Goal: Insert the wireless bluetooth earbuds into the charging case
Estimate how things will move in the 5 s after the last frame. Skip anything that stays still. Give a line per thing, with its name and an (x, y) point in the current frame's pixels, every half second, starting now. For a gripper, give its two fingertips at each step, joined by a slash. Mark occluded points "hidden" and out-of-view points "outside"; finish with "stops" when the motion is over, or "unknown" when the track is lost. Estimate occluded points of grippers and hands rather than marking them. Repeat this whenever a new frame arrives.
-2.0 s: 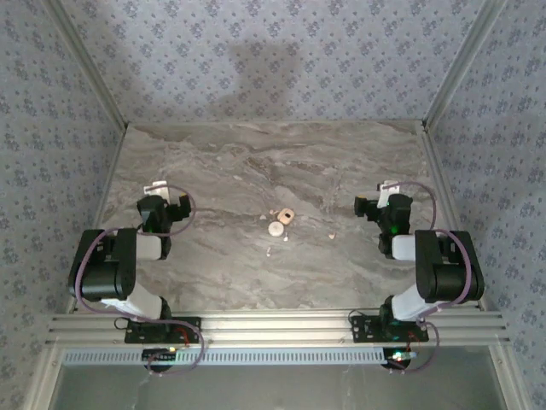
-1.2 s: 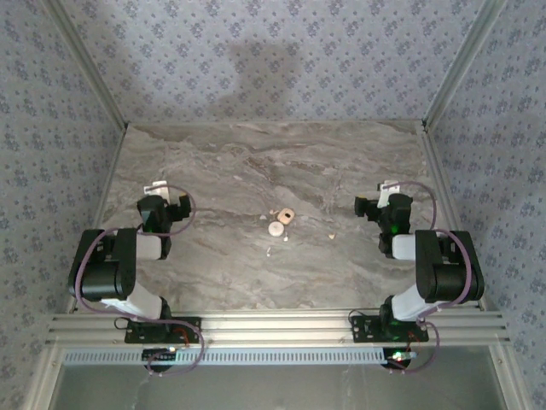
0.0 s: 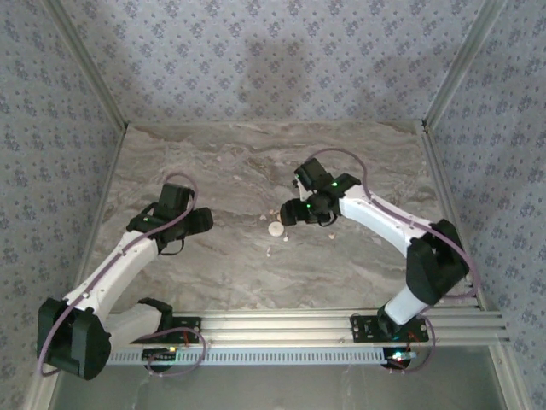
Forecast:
white round charging case: (276, 229) (276, 229) (276, 229) (275, 229) (273, 227) (269, 222) (263, 221) (258, 223) (258, 223) (261, 224) (267, 229)
robot's left gripper: (185, 223)/(206, 218) (186, 225)/(207, 220) (188, 227)/(210, 221) (189, 228)/(211, 222) (194, 227)/(215, 222) (220, 217)/(234, 215) (241, 210)/(251, 209) (249, 220)/(257, 219) (255, 222)/(259, 222) (255, 220)/(258, 221) (264, 223)/(265, 225)
robot's right gripper: (287, 220)/(308, 218) (272, 229)/(290, 227) (269, 234)/(287, 230) (269, 230)/(284, 227) (273, 230)/(285, 226) (273, 225)/(283, 217) (259, 229)/(265, 217) (256, 228)/(262, 216) (255, 228)/(261, 216) (264, 227)/(277, 203) (279, 222)/(285, 201)

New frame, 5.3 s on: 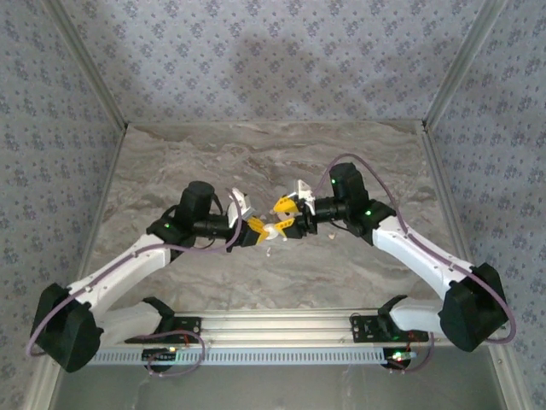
white round charging case: (270, 231) (268, 232) (267, 233) (268, 235) (268, 240) (267, 244) (265, 245) (265, 245) (261, 239) (254, 231) (247, 223)
robot's left gripper: (266, 230)/(267, 233) (264, 230)/(265, 234) (262, 231)/(263, 235) (261, 228)/(263, 238) (260, 235)/(263, 252) (261, 238)/(263, 254) (263, 244)/(264, 250) (263, 244)/(264, 250) (262, 242)/(263, 248) (263, 241)/(264, 246) (245, 228)/(248, 232)
robot's right gripper: (275, 227)/(275, 210) (274, 235)/(272, 225) (272, 236)/(270, 227) (272, 234)/(271, 229) (276, 240)/(275, 236) (270, 246)/(270, 241) (270, 250)/(268, 237) (271, 249)/(268, 230) (274, 239)/(273, 221) (277, 228)/(279, 210) (284, 221)/(294, 213)

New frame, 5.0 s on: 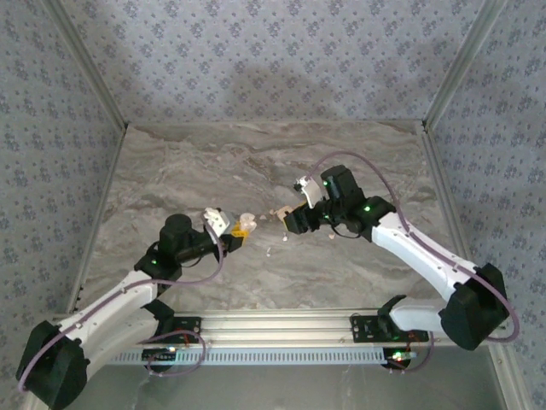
white round charging case: (247, 223) (226, 212) (221, 210) (221, 212) (221, 213) (221, 213) (222, 213) (222, 214) (223, 215) (230, 217) (262, 213)
white earbud: (269, 251) (269, 251) (269, 251) (269, 251) hidden (270, 259) (271, 259) (271, 259) (273, 260) (275, 261) hidden
robot's left gripper: (245, 227)/(247, 231) (223, 215)/(227, 217) (220, 215)/(224, 217) (220, 216)/(224, 219) (221, 218)/(224, 220) (221, 218)/(224, 220) (221, 219)/(224, 221) (221, 219)/(225, 221) (221, 220)/(225, 222) (229, 223)/(232, 226) (260, 220)/(262, 224)
robot's right gripper: (284, 221)/(294, 214) (267, 236)/(278, 231) (254, 246)/(264, 241) (257, 250)/(267, 245) (266, 264)/(275, 258) (268, 249)/(278, 243) (268, 257)/(276, 251) (266, 259)/(273, 254) (267, 258)/(272, 254) (273, 253)/(277, 251) (299, 210)/(303, 208)

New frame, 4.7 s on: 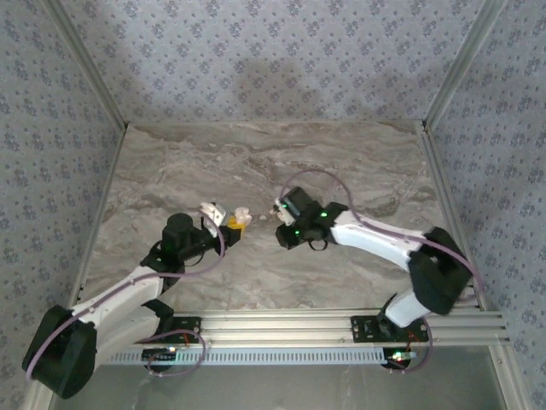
white round charging case: (242, 216) (275, 210) (288, 205) (288, 203) (288, 203) (289, 205) (289, 207) (290, 209) (292, 210) (291, 209) (291, 205)
white earbud: hidden hidden (293, 200) (288, 202) (288, 202) (288, 203) (288, 204) stops
robot's left gripper: (240, 222)/(243, 225) (273, 215)/(275, 219) (287, 210)/(288, 214) (287, 208)/(289, 212) (287, 207)/(289, 211) (288, 208)/(290, 212) stops
robot's right gripper: (281, 238)/(285, 236) (301, 202)/(306, 200) (293, 198)/(297, 195) (288, 201)/(292, 198) (288, 199)/(292, 196) (288, 201)/(292, 198) (290, 203)/(294, 200) (290, 207)/(293, 203) stops

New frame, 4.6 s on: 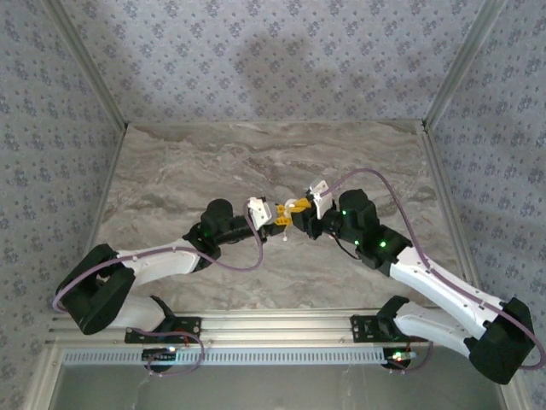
robot's right gripper: (289, 210)/(294, 206) (290, 207)/(296, 201) (288, 204)/(297, 197) (289, 201)/(295, 196) (290, 200)/(295, 196) (294, 200)/(299, 197) (295, 202)/(299, 199) (294, 206)/(298, 202) (293, 212)/(298, 207) (296, 208)/(302, 201) (290, 201)/(300, 197)

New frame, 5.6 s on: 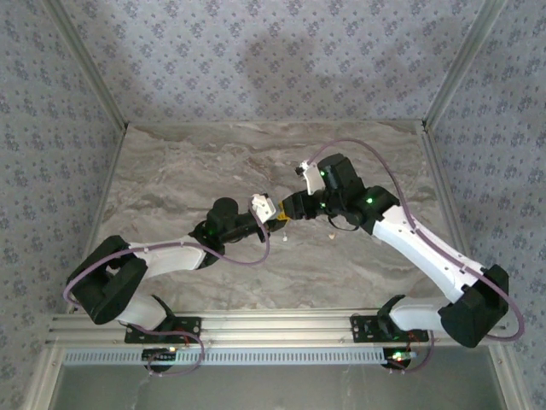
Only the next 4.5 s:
white round charging case: (291, 203) (290, 202) (291, 203) (291, 203) (279, 203) (257, 202) (225, 203) (221, 205) stops
white earbud: hidden hidden hidden (289, 206) (276, 206) (255, 205) (224, 206) (220, 208) stops
robot's left gripper: (288, 208)/(291, 213) (288, 207)/(290, 212) (288, 206)/(290, 211) (288, 206)/(290, 211) (283, 206)/(285, 210) (256, 207)/(259, 211) (225, 209)/(229, 211) (220, 209)/(224, 211) stops
robot's right gripper: (284, 206)/(294, 202) (286, 207)/(294, 205) (288, 206)/(295, 204) (290, 204)/(299, 200) (304, 205)/(312, 201) (298, 216)/(307, 214) (277, 228)/(286, 224) (270, 237)/(279, 232) (275, 239)/(285, 233) (283, 240)/(293, 234)

